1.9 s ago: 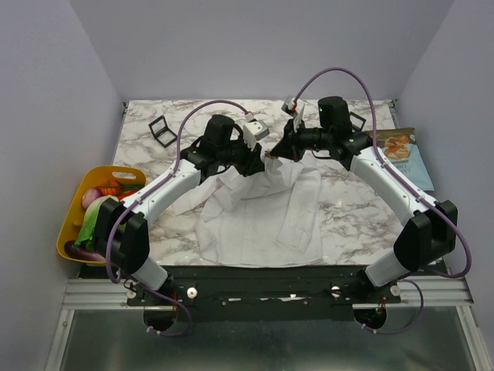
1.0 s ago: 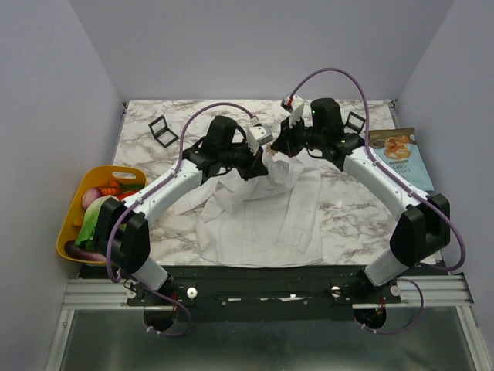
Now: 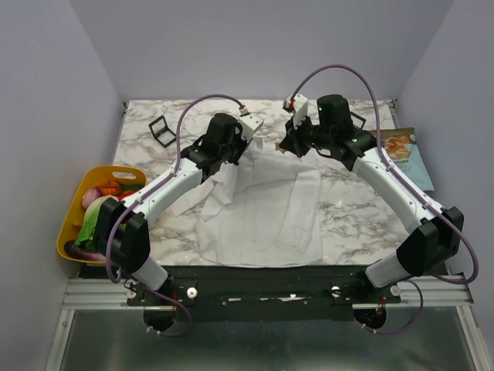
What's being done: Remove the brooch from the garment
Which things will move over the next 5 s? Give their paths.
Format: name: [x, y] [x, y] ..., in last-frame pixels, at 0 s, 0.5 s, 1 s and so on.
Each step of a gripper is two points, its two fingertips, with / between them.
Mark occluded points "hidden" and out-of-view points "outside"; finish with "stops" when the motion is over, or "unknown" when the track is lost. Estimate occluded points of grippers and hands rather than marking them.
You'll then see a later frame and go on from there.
small gold brooch: [279, 147] [286, 149] [293, 148] [291, 156] [290, 158] [286, 164] [281, 174] [277, 178] [272, 177] [258, 178] [255, 178]
robot's left gripper: [241, 148]/[241, 148] [226, 146]/[231, 150] [221, 162]/[226, 167] [207, 142]/[227, 157] [213, 126]/[236, 145] [231, 147]/[247, 167] [244, 165]/[253, 188] [248, 165]/[255, 188] [248, 163]/[257, 184] stops
robot's right gripper: [280, 145]/[280, 145] [288, 146]/[288, 146] [295, 146]/[295, 146] [292, 154]/[292, 154] [290, 155]/[290, 155] [290, 154]/[290, 154] [283, 173]/[283, 173] [281, 179]/[281, 179] [274, 173]/[274, 173] [260, 173]/[260, 173] [256, 174]/[256, 174]

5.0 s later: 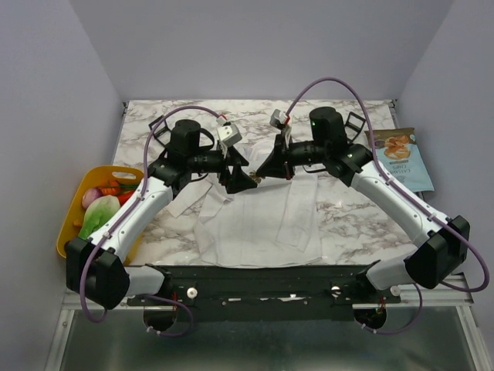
robot's left gripper: [250, 164]/[258, 184] [249, 163]/[258, 184] [247, 163]/[254, 183] [251, 167]/[254, 187] [254, 172]/[256, 192] [255, 175]/[257, 193] [256, 176]/[257, 189] [257, 178]/[258, 185] [256, 176]/[257, 181] [255, 173]/[256, 181] [253, 168]/[256, 181]
robot's right gripper: [256, 173]/[256, 173] [254, 177]/[254, 177] [258, 177]/[258, 177] [256, 182]/[256, 182] [255, 183]/[255, 183] [255, 184]/[255, 184] [256, 183]/[256, 183] stops

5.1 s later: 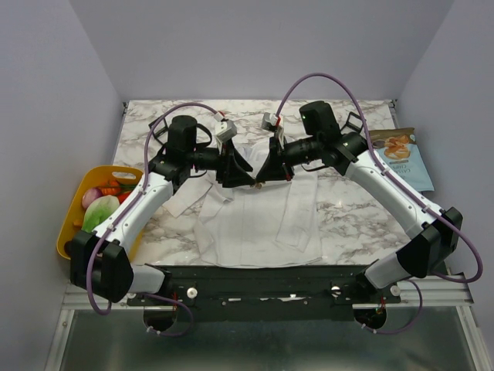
small gold brooch: [256, 183] [256, 184] [257, 185] [259, 185] [262, 183] [261, 179] [260, 176] [262, 174] [265, 171] [268, 170] [271, 173]
robot's left gripper: [253, 169]/[256, 181] [256, 172]/[258, 188] [255, 166]/[259, 183] [249, 163]/[252, 184] [249, 171]/[250, 192] [256, 167]/[259, 187] [256, 166]/[261, 182] [255, 164]/[261, 182] [253, 165]/[260, 183] [254, 159]/[262, 181] [260, 156]/[266, 180]
robot's right gripper: [256, 179]/[256, 179] [257, 179]/[257, 179] [258, 180]/[258, 180] [263, 178]/[263, 178] [264, 179]/[264, 179] [261, 174]/[261, 174] [261, 172]/[261, 172] [262, 170]/[262, 170] [267, 165]/[267, 165] [269, 166]/[269, 166] [273, 168]/[273, 168]

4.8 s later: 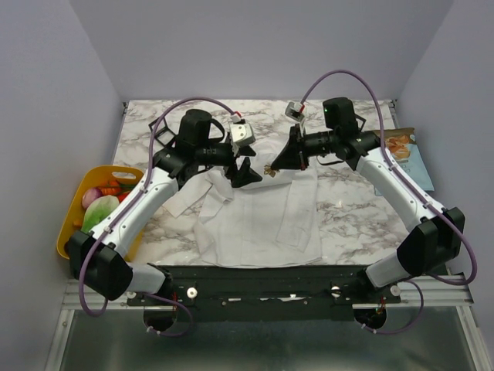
robot's left gripper: [257, 155]/[263, 179] [264, 156]/[269, 180] [268, 157]/[273, 180] [269, 161]/[274, 183] [270, 161]/[275, 182] [271, 160]/[275, 180] stops

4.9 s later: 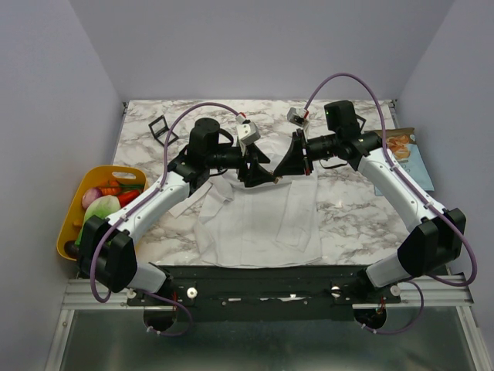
small gold brooch: [273, 179] [273, 179] [273, 179] [273, 179] [273, 179] [273, 179] [273, 180] [273, 180] [272, 178] [270, 175] [264, 167]
robot's left gripper: [270, 160]/[276, 178] [270, 160]/[276, 178] [270, 160]/[276, 178] [268, 159]/[275, 178] [265, 157]/[272, 175] [268, 157]/[272, 174] [269, 161]/[272, 174] [272, 168]/[273, 175] [272, 173]/[272, 173] [271, 173]/[271, 173] [258, 159]/[258, 159]
robot's right gripper: [274, 174]/[274, 174] [274, 174]/[274, 174] [274, 173]/[274, 173] [274, 174]/[274, 174] [274, 174]/[274, 174] [274, 174]/[274, 174] [274, 175]/[274, 175] [274, 174]/[274, 174] [274, 174]/[274, 174] [274, 175]/[275, 169] [281, 174]/[286, 155]

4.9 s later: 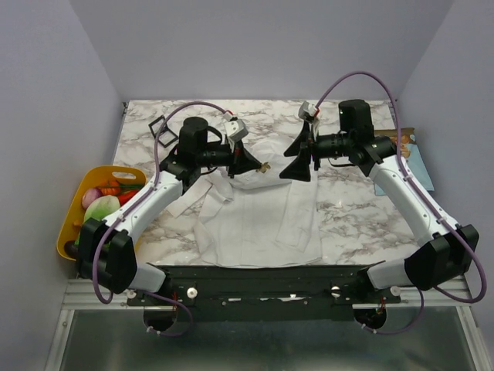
small gold brooch: [264, 167] hidden hidden hidden hidden [171, 134] [170, 133] [164, 135] stops
robot's left gripper: [262, 165]/[262, 165] [238, 144]/[238, 144] [206, 130]/[206, 130] [177, 137]/[177, 137] [170, 137]/[170, 137] [172, 133]/[172, 133] [174, 132]/[174, 132] [164, 131]/[164, 131] [163, 133]/[163, 133] stops

